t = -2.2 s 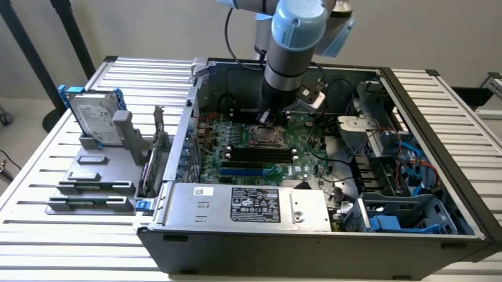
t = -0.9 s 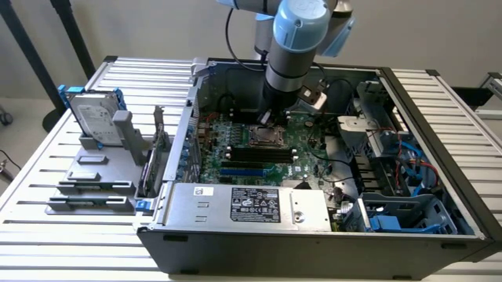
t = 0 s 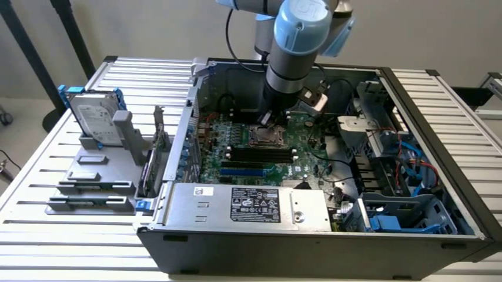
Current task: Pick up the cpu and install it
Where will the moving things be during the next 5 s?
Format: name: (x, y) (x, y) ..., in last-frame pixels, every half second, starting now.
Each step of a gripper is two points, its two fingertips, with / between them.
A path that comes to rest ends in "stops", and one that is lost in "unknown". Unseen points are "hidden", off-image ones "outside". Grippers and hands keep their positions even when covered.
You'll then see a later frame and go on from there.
gripper: (272, 124)/(272, 124) (272, 122)/(272, 122) (272, 122)/(272, 122) (272, 123)/(272, 122) (272, 123)/(272, 123) (272, 121)/(272, 121) (271, 118)/(271, 118) (269, 118)/(269, 118) (267, 118)/(267, 117) (265, 120)/(265, 120) (262, 124)/(262, 124)

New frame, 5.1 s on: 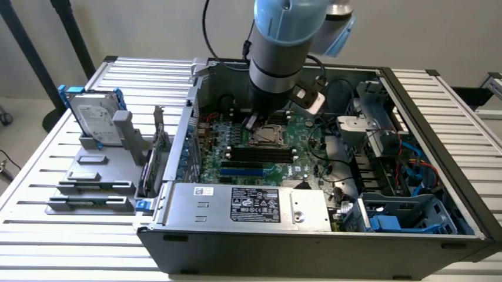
gripper: (261, 125)/(261, 125) (257, 130)/(257, 130) (255, 132)/(255, 131) (254, 133)/(254, 132) (253, 134)/(253, 133) (253, 134)/(253, 133) (252, 135)/(252, 135) (251, 137)/(251, 137) (249, 138)/(249, 138) stops

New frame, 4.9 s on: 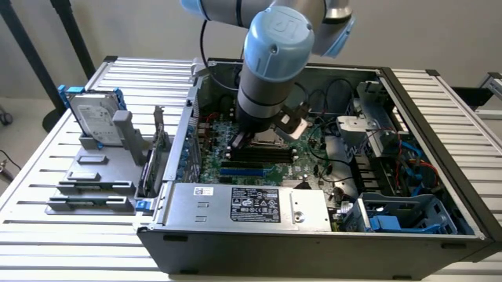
gripper: (247, 141)/(247, 141) (247, 142)/(247, 141) (246, 142)/(246, 142) (246, 143)/(246, 143) (245, 143)/(245, 143) (244, 144)/(245, 144) (245, 140)/(245, 140) (245, 133)/(245, 132) (245, 126)/(245, 126) (244, 122)/(244, 122) (242, 120)/(242, 120)

